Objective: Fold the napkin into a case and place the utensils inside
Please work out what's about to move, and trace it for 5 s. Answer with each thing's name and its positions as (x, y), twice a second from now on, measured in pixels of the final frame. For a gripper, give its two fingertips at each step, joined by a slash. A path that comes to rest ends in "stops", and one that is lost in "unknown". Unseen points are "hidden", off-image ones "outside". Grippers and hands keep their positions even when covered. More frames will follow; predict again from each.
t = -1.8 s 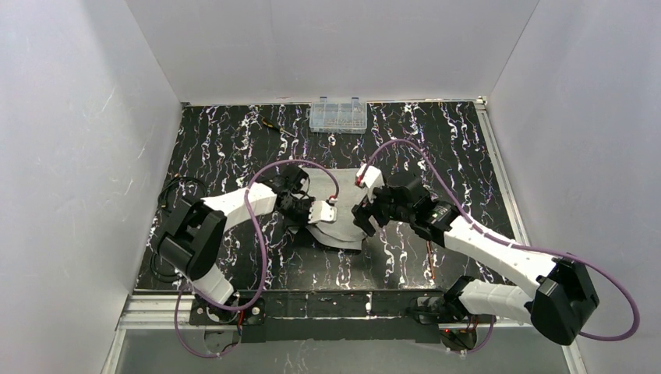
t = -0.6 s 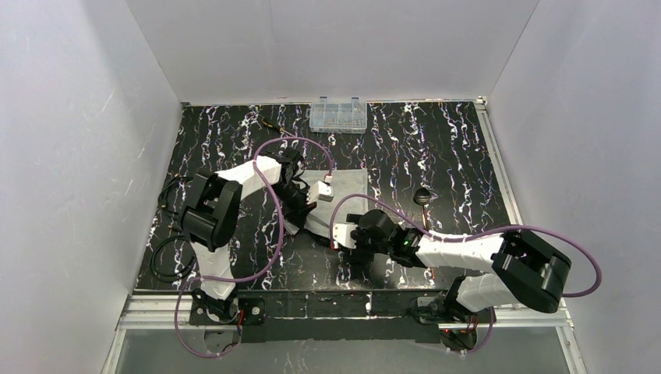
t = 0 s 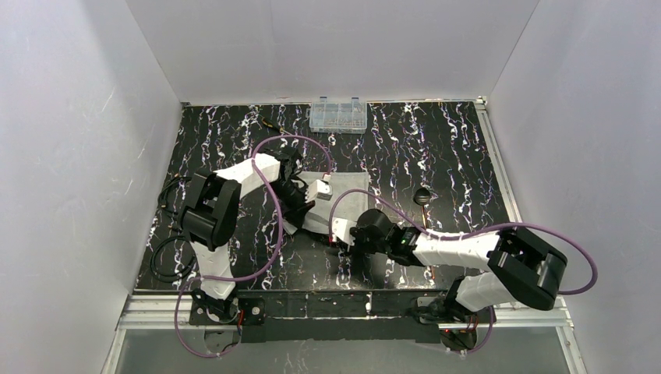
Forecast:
left gripper: (291, 225)/(297, 228) (289, 231)/(295, 234) (287, 226)/(294, 229) (287, 220)/(296, 224) (280, 207)/(296, 217) (277, 205)/(293, 214) (287, 220)/(291, 232) (290, 223)/(292, 235) (290, 221)/(294, 232) (285, 224)/(289, 236) (277, 230)/(281, 243)
right gripper: (350, 253)/(356, 260) (343, 242)/(351, 247) (353, 237)/(359, 241) (353, 230)/(359, 233) (350, 230)/(355, 232) (349, 229)/(354, 231) (349, 228)/(354, 230) (349, 225)/(354, 227) (348, 223)/(353, 225) stops

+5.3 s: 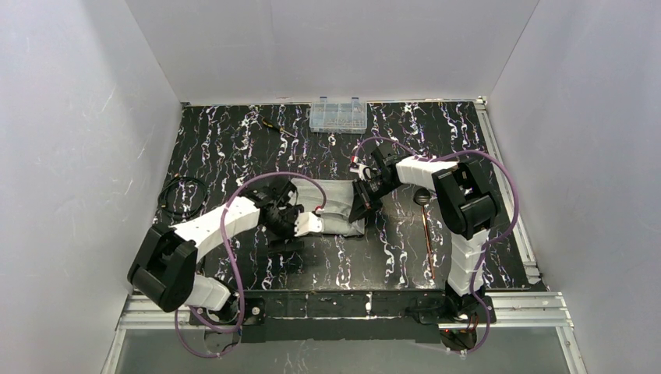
left gripper: (272, 235)/(276, 247) (273, 230)/(278, 239) (275, 225)/(280, 231) (276, 220)/(282, 225) (277, 215)/(283, 220) (275, 208)/(284, 215) (273, 201)/(283, 211) (273, 207)/(283, 216) (274, 212)/(282, 219) (275, 214)/(282, 219) (274, 209)/(283, 215)
right gripper: (349, 219)/(354, 221) (349, 219)/(354, 221) (349, 219)/(354, 221) (348, 218)/(356, 220) (347, 214)/(362, 216) (349, 217)/(366, 218) (352, 222)/(366, 221) (352, 218)/(360, 219) (354, 217)/(360, 218) (352, 216)/(365, 218) (352, 207)/(374, 210)

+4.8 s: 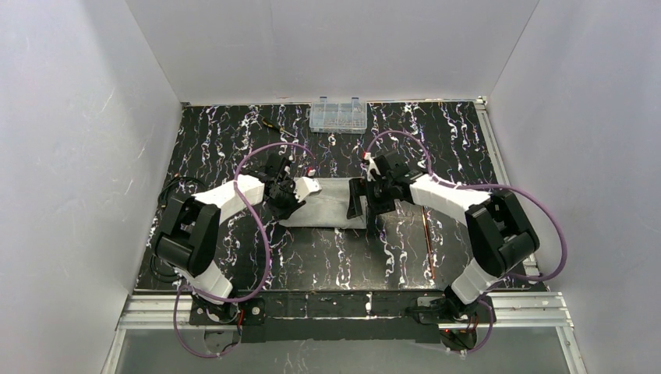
gray cloth napkin: (324, 202) (324, 202) (324, 202) (329, 207) (334, 211) (336, 215) (338, 215) (338, 215) (338, 215) (341, 216) (341, 223)
left gripper: (275, 215)/(282, 220) (274, 195)/(285, 203) (278, 214)/(289, 221) (281, 207)/(291, 213) (284, 199)/(293, 204) (295, 188)/(304, 194) (282, 186)/(291, 193) (283, 204)/(293, 214) (306, 230)/(316, 240) (321, 239)/(331, 246) (318, 237)/(326, 243)
right gripper: (348, 217)/(371, 220) (351, 176)/(372, 178) (338, 176)/(357, 177) (352, 194)/(366, 195) (366, 213)/(376, 215) (365, 225)/(377, 227) (343, 183)/(356, 184) (329, 171)/(340, 173) (335, 176)/(343, 178) (351, 181)/(358, 183) (362, 193)/(369, 195)

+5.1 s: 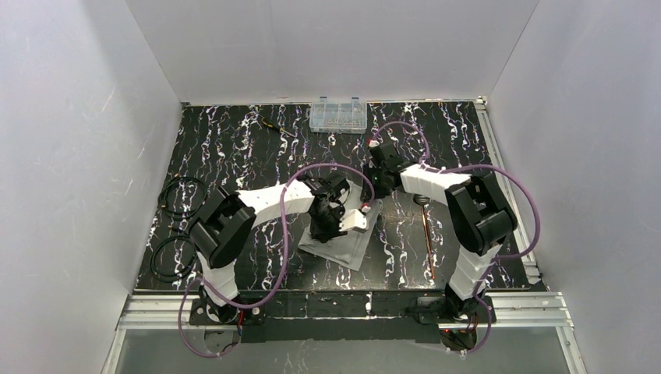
left gripper: (315, 237)/(323, 242) (300, 237)/(307, 243) (295, 235)/(301, 241) (290, 234)/(296, 240) (285, 232)/(291, 239) (286, 232)/(292, 237) (288, 235)/(293, 241) (291, 249)/(296, 254) (292, 258)/(297, 264) (291, 260)/(296, 266) (290, 263)/(297, 269)
right gripper: (365, 197)/(372, 199) (372, 226)/(379, 228) (367, 220)/(374, 221) (363, 213)/(370, 213) (358, 207)/(366, 207) (352, 206)/(359, 207) (344, 215)/(352, 215) (342, 224)/(349, 224) (340, 215)/(347, 215) (344, 206)/(351, 207) (345, 209)/(352, 210)

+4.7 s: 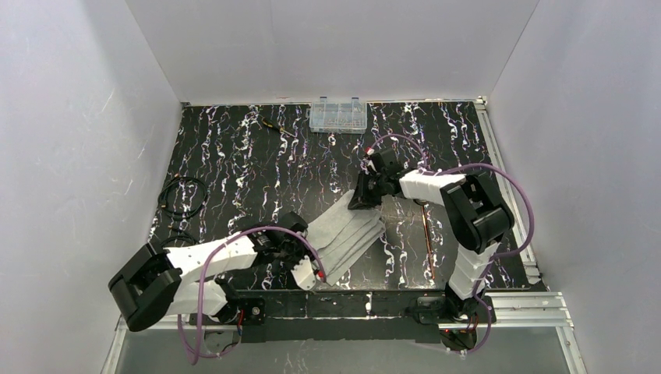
left gripper: (290, 261)/(295, 267) (289, 264)/(298, 272) (289, 267)/(301, 278) (289, 269)/(305, 282) (292, 269)/(312, 281) (302, 256)/(309, 263) (290, 245)/(297, 251) (278, 248)/(285, 255) (279, 252)/(287, 258) (286, 254)/(293, 259) (291, 251)/(298, 256)
right gripper: (349, 208)/(356, 209) (342, 210)/(349, 211) (334, 213)/(342, 213) (330, 214)/(337, 214) (335, 212)/(342, 212) (340, 211)/(347, 212) (348, 219)/(355, 221) (346, 209)/(353, 211) (343, 210)/(350, 212) (341, 218)/(348, 219) (340, 224)/(346, 224)

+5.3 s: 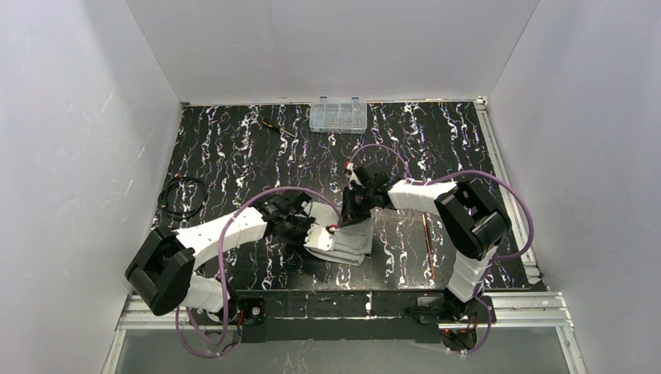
left gripper: (292, 241)/(299, 246) (288, 226)/(295, 232) (295, 215)/(304, 219) (298, 216)/(306, 220) (299, 216)/(306, 220) (299, 216)/(306, 220) (299, 215)/(306, 219) (299, 215)/(306, 219) (298, 213)/(304, 217) (297, 209)/(305, 212) (299, 209)/(306, 212)
right gripper: (340, 224)/(346, 224) (338, 229)/(344, 229) (338, 231)/(344, 231) (337, 233)/(343, 233) (335, 225)/(347, 221) (330, 223)/(349, 224) (322, 234)/(348, 254) (331, 240)/(346, 251) (336, 241)/(345, 247) (340, 228)/(346, 232) (333, 224)/(344, 226)

